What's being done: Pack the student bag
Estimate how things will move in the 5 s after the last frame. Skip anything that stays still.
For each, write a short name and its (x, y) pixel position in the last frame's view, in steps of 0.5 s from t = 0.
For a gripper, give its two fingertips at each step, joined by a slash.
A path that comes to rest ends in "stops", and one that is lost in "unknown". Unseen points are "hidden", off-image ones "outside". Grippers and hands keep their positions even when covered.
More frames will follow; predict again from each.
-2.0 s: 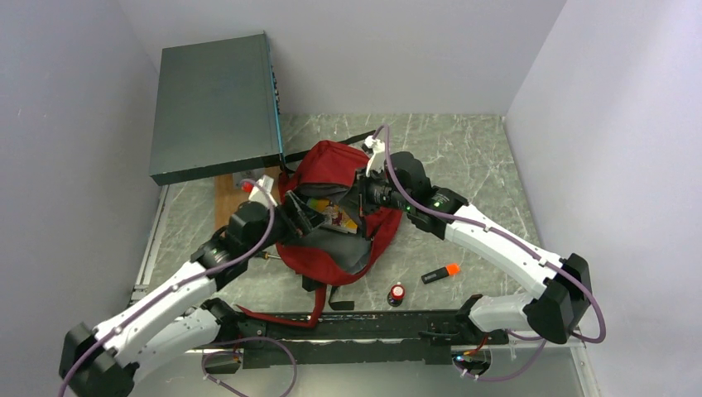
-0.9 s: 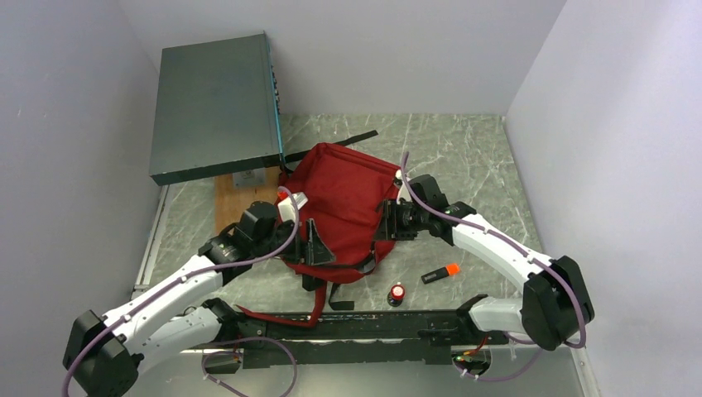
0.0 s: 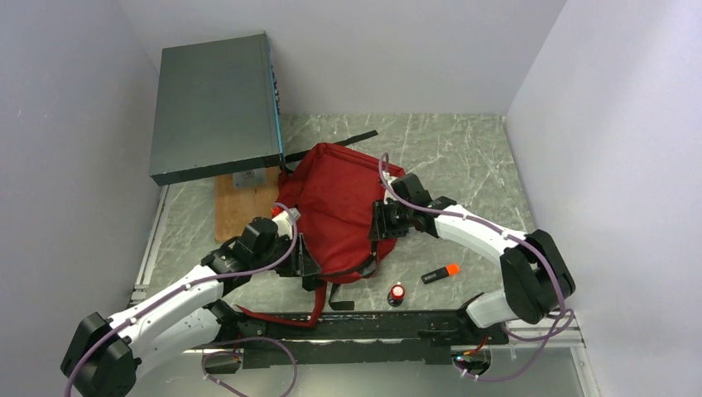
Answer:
robot's left gripper: (312, 270)/(320, 270) (313, 268)/(323, 268) (335, 239)/(348, 252) (363, 232)/(373, 242) (372, 233)/(379, 240) (380, 229)/(382, 230) (381, 231)/(381, 231) (383, 237)/(383, 237) (381, 240)/(381, 240) (367, 250)/(367, 250) (384, 244)/(389, 250)
robot's right gripper: (369, 238)/(378, 236) (367, 244)/(367, 244) (369, 240)/(369, 240) (372, 230)/(372, 230) (374, 225)/(374, 225) (374, 224)/(374, 224) (391, 206)/(406, 215) (381, 224)/(391, 231) (384, 231)/(384, 231) (403, 221)/(403, 221) (404, 218)/(410, 221)

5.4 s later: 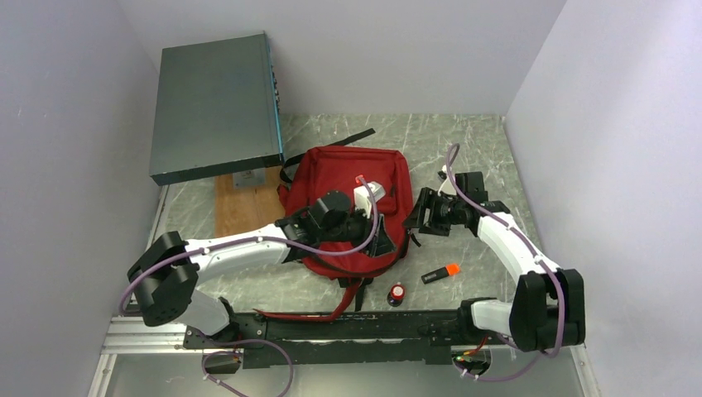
robot's left gripper: (385, 240)/(395, 248) (365, 246)/(375, 253) (388, 231)/(399, 236) (390, 231)/(401, 235) (383, 238)/(395, 240) (385, 251)/(401, 268) (367, 243)/(372, 246) (371, 248)/(373, 249) (374, 249)/(375, 249) (375, 250)/(375, 250) (374, 230)/(386, 234)
robot's right gripper: (403, 224)/(419, 230) (407, 241)/(410, 242) (406, 244)/(409, 245) (404, 235)/(418, 240) (404, 227)/(412, 230) (394, 234)/(399, 236) (391, 227)/(399, 230) (385, 240)/(393, 241) (389, 241)/(397, 243) (393, 240)/(400, 241) (398, 243)/(398, 243)

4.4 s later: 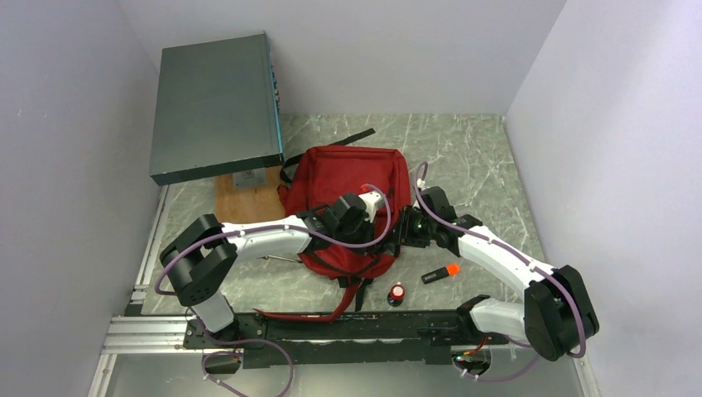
robot's left gripper: (375, 249)/(375, 249) (371, 239)/(384, 244) (387, 215)/(395, 216) (389, 217)/(398, 216) (350, 215)/(363, 224) (329, 249)/(343, 256) (346, 285)/(362, 291) (351, 277)/(369, 282) (357, 280)/(366, 282) (364, 280)/(364, 280) (344, 278)/(344, 278)
robot's right gripper: (392, 239)/(400, 241) (398, 241)/(398, 241) (397, 247)/(397, 247) (367, 271)/(367, 271) (360, 265)/(360, 265) (355, 299)/(361, 298) (379, 246)/(393, 254) (377, 247)/(391, 255) (377, 245)/(389, 252) (370, 255)/(383, 263) (381, 253)/(381, 253)

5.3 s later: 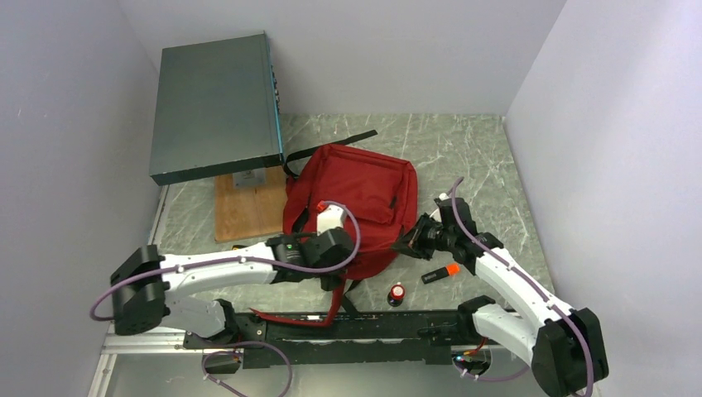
red backpack: (351, 209) (352, 209) (351, 209) (352, 209) (354, 210) (355, 211) (357, 213) (360, 213) stops
robot's left gripper: (341, 261)/(341, 261) (352, 255)/(352, 255) (357, 260)/(357, 260) (362, 269)/(362, 269) (363, 269)/(363, 269) (313, 259)/(313, 259) (326, 253)/(326, 253) (325, 254)/(325, 254) (324, 251)/(324, 251) (310, 246)/(310, 246) (307, 233)/(307, 233)
robot's right gripper: (393, 246)/(393, 246) (400, 233)/(415, 236) (376, 257)/(386, 260) (375, 255)/(382, 264) (375, 255)/(376, 255) (410, 256)/(410, 256) (375, 241)/(391, 234) (344, 268)/(350, 250) (332, 257)/(337, 244) (334, 259)/(334, 259) (333, 273)/(333, 272)

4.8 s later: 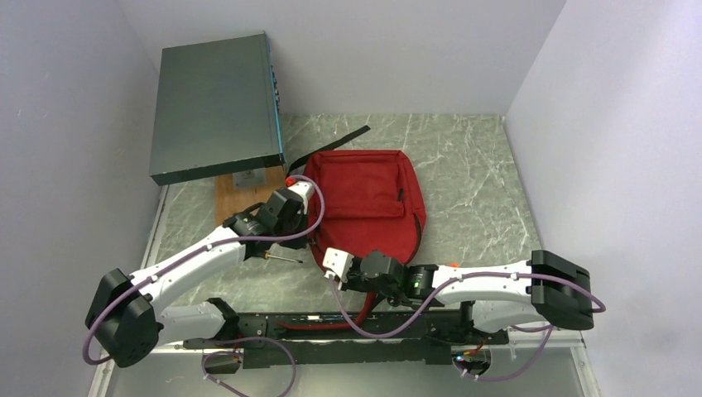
red backpack: (365, 215) (361, 220) (360, 221) (361, 222) (361, 223) (359, 223) (357, 223) (353, 223) (350, 224) (355, 223) (357, 223)
robot's left gripper: (306, 239)/(306, 239) (306, 221)/(306, 221) (304, 220)/(304, 220) (294, 215)/(322, 223) (310, 249)/(330, 252) (310, 264)/(327, 266) (310, 272)/(328, 269) (316, 270)/(327, 268) (323, 266)/(324, 266) (333, 239)/(350, 248) (380, 204)/(395, 208)
robot's right gripper: (334, 270)/(334, 269) (331, 279)/(331, 279) (327, 288)/(330, 278) (366, 218)/(391, 206) (394, 208)/(409, 210) (397, 203)/(405, 204) (398, 197)/(401, 197) (394, 196)/(394, 196) (350, 202)/(350, 202) (386, 191)/(402, 191) (394, 215)/(404, 216)

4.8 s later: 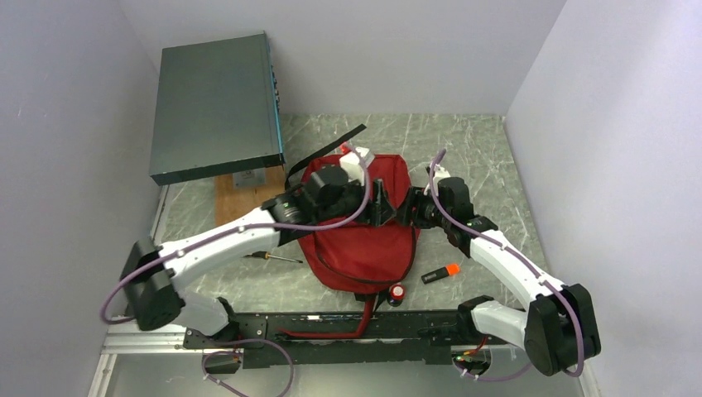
robot's left gripper: (374, 205)/(394, 212) (376, 205)/(386, 206) (385, 199)/(392, 200) (387, 197)/(390, 197) (387, 197)/(387, 197) (384, 199)/(384, 199) (381, 199)/(383, 199) (383, 198)/(386, 198) (384, 200)/(384, 200) (348, 200)/(348, 200) (318, 211)/(318, 211)
robot's right gripper: (393, 214)/(408, 215) (390, 214)/(399, 214) (390, 214)/(396, 214) (390, 214)/(394, 214) (387, 215)/(395, 215) (389, 216)/(389, 216) (390, 214)/(391, 214) (390, 214)/(390, 214) (390, 214)/(390, 214) (396, 213)/(396, 213) (397, 214)/(398, 214)

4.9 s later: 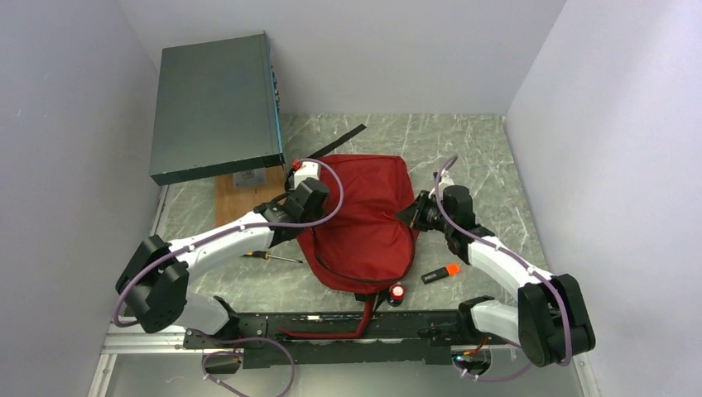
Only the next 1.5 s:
robot's left gripper: (317, 211)/(317, 211) (319, 212)/(322, 212) (315, 217)/(332, 217) (334, 218)/(350, 219)
robot's right gripper: (397, 214)/(398, 214) (392, 184)/(406, 184) (358, 207)/(366, 207) (363, 224)/(364, 224)

